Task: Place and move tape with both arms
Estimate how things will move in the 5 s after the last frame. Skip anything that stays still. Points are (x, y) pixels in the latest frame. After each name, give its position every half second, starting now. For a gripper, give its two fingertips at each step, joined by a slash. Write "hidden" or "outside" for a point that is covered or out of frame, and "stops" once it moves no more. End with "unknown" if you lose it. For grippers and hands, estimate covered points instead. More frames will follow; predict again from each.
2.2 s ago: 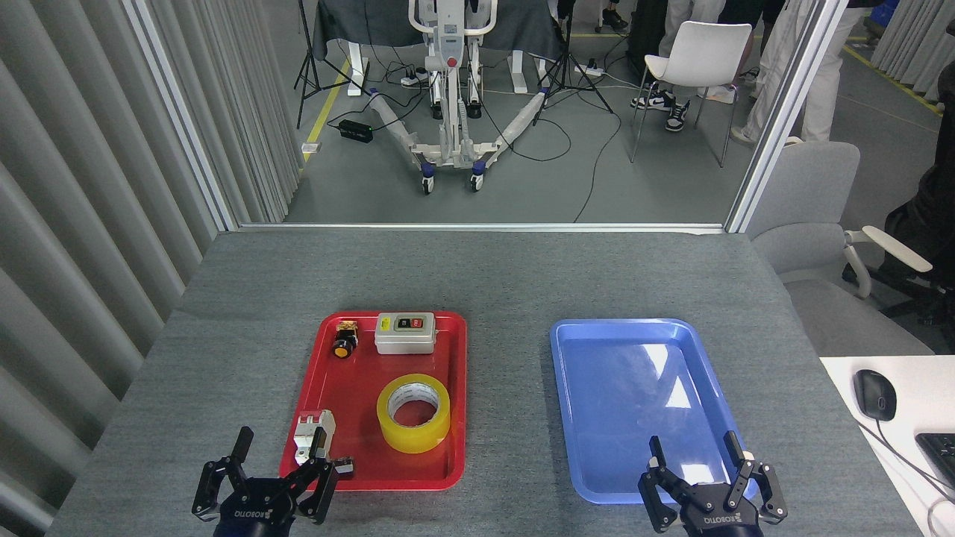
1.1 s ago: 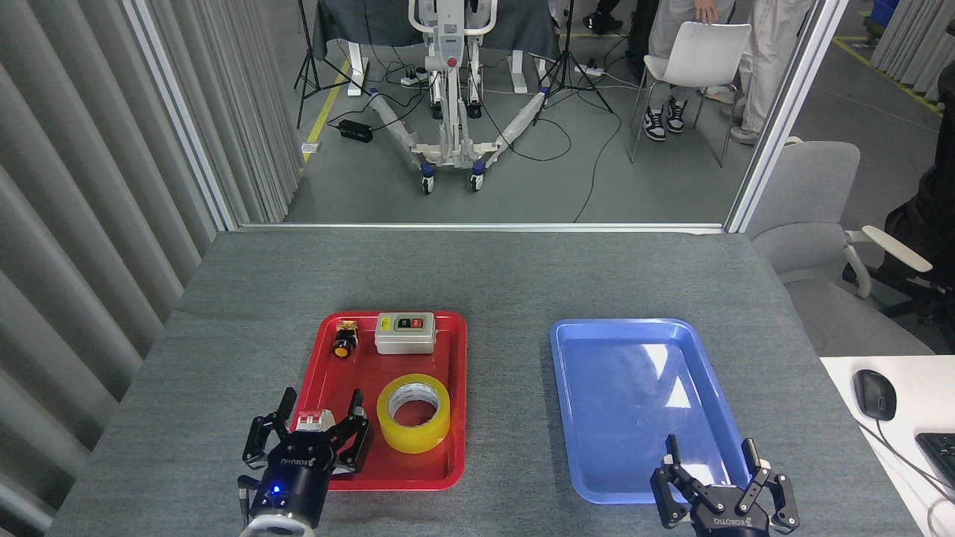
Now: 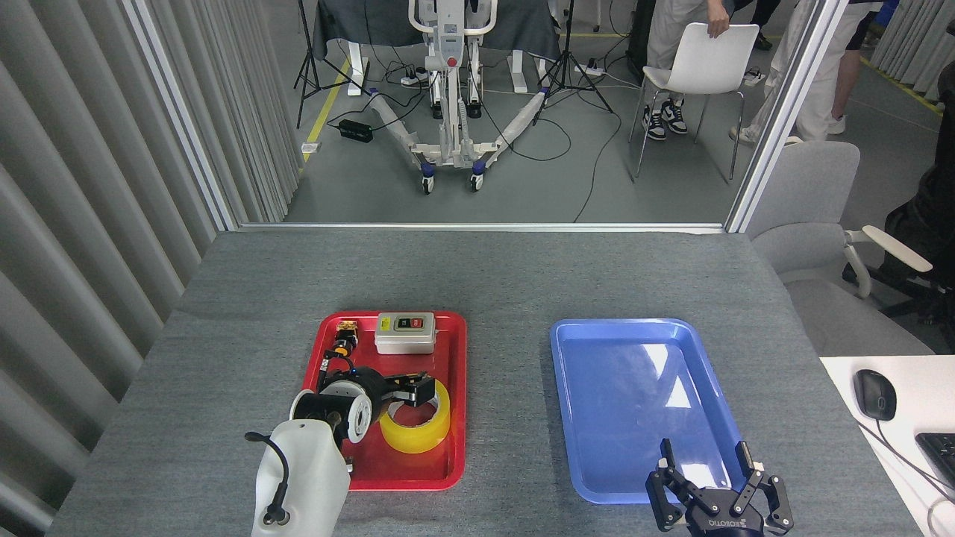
yellow tape roll: (413, 413) (413, 413) (413, 413) (413, 413) (413, 413) (413, 413) (413, 413) (413, 413) (411, 408) (414, 390) (423, 382)
robot's left gripper: (371, 371)/(425, 376) (371, 392)/(424, 398) (372, 399)/(424, 402) (360, 391)/(411, 394) (362, 393)/(411, 397) (369, 399)/(412, 404) (381, 399)/(406, 402) (385, 399)/(404, 401) (384, 395)/(401, 397) (385, 388)/(393, 389) (402, 358)/(405, 357)

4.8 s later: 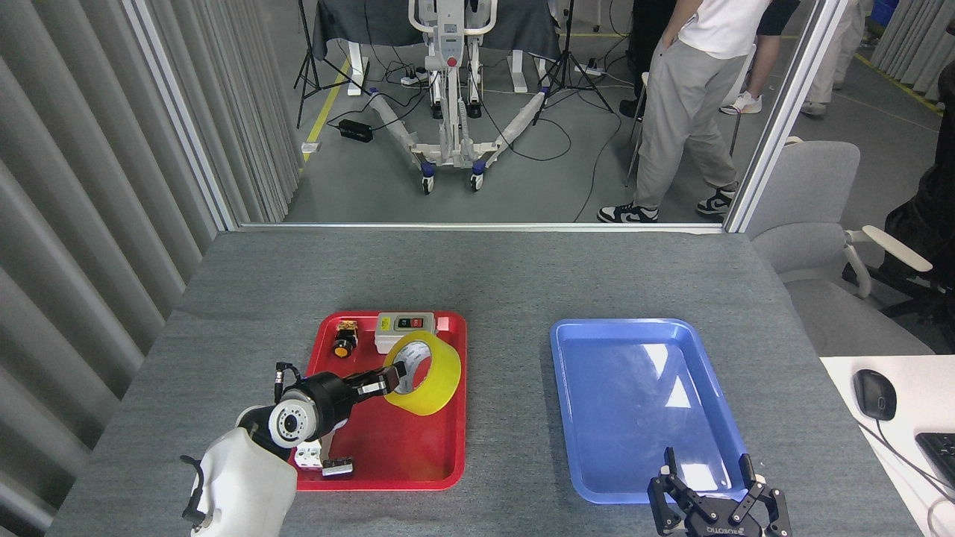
yellow tape roll: (421, 373) (427, 395) (399, 423) (473, 473) (479, 474) (476, 473) (474, 472) (472, 471) (468, 468) (464, 470) (457, 470)
robot's left gripper: (398, 365)/(402, 365) (408, 395)/(411, 393) (391, 429)/(392, 426) (465, 469)/(466, 468) (470, 468)/(471, 466) (467, 467)/(469, 465) (465, 467)/(466, 466) (464, 466)/(465, 465) (459, 465)/(460, 463) (455, 465)/(455, 463) (448, 465)/(449, 463)
robot's right gripper: (738, 457)/(669, 452) (737, 451)/(668, 447) (694, 441)/(628, 449) (636, 457)/(596, 480) (654, 497)/(644, 532) (598, 509)/outside (540, 493)/(523, 536) (503, 492)/outside (472, 482)/(451, 529) (451, 490)/(435, 527) (446, 490)/(436, 513)

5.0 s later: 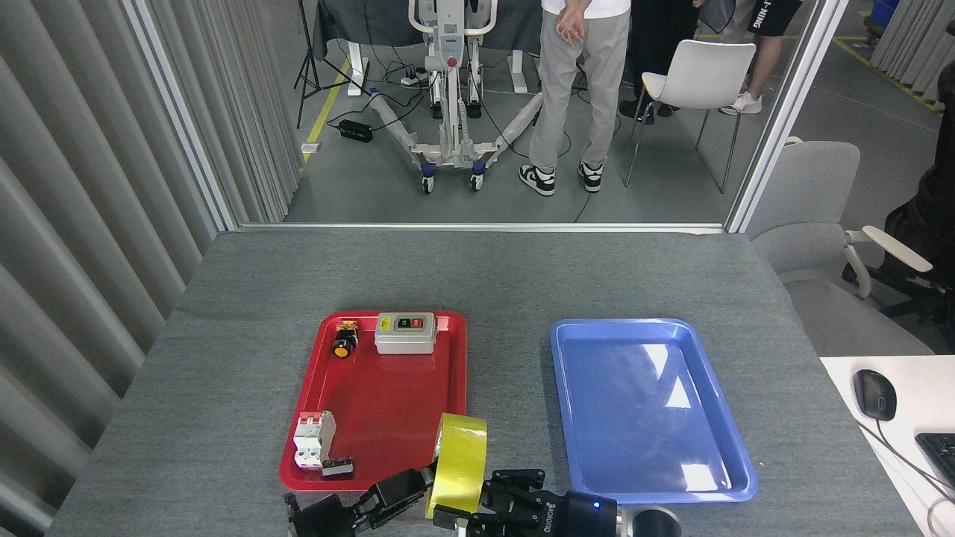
yellow tape roll: (457, 470) (456, 475) (461, 477) (485, 462) (546, 418) (619, 365) (663, 344) (677, 372) (670, 379) (658, 385) (655, 388)
robot's left gripper: (448, 465)/(449, 463) (442, 472)/(444, 468) (428, 468)/(432, 460) (392, 456)/(401, 443) (334, 437)/(365, 440) (268, 406)/(328, 397) (314, 414)/(380, 409) (339, 398)/(402, 405) (289, 401)/(351, 401) (276, 399)/(338, 397) (278, 407)/(340, 404)
robot's right gripper: (446, 490)/(436, 513) (445, 495)/(437, 513) (446, 495)/(438, 513) (453, 491)/(445, 508) (537, 431)/(527, 445) (598, 370)/(585, 378) (644, 335)/(626, 334) (663, 365)/(642, 363) (656, 372)/(635, 370) (644, 382)/(622, 381) (644, 378)/(603, 377)

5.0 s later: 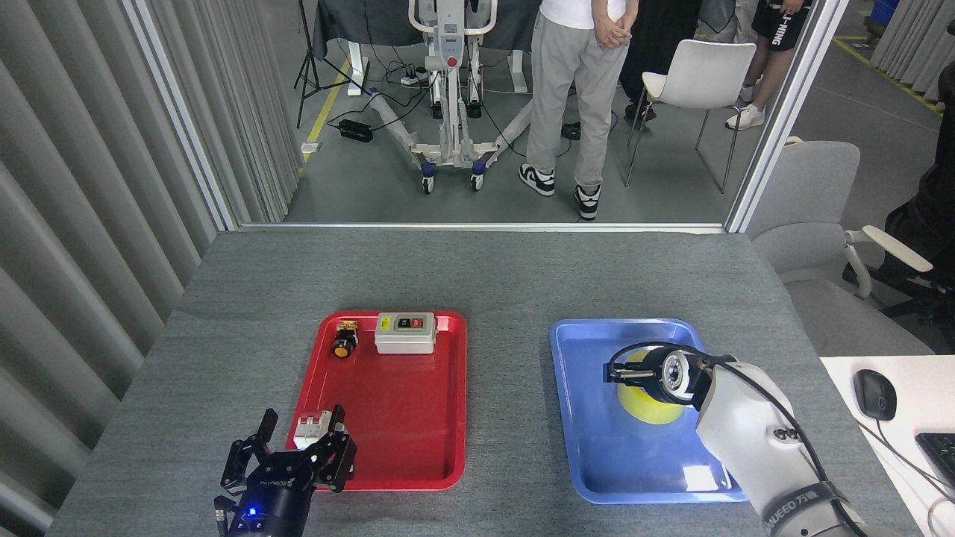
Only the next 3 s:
robot's left gripper: (278, 407)/(340, 404) (275, 403)/(337, 400) (274, 405)/(336, 402) (270, 405)/(332, 402) (257, 405)/(320, 400) stops
robot's right gripper: (644, 378)/(603, 377) (665, 337)/(616, 339) (717, 336)/(656, 339) (723, 400)/(657, 405) (728, 424)/(661, 428) (723, 434)/(657, 435) (723, 433)/(657, 433)

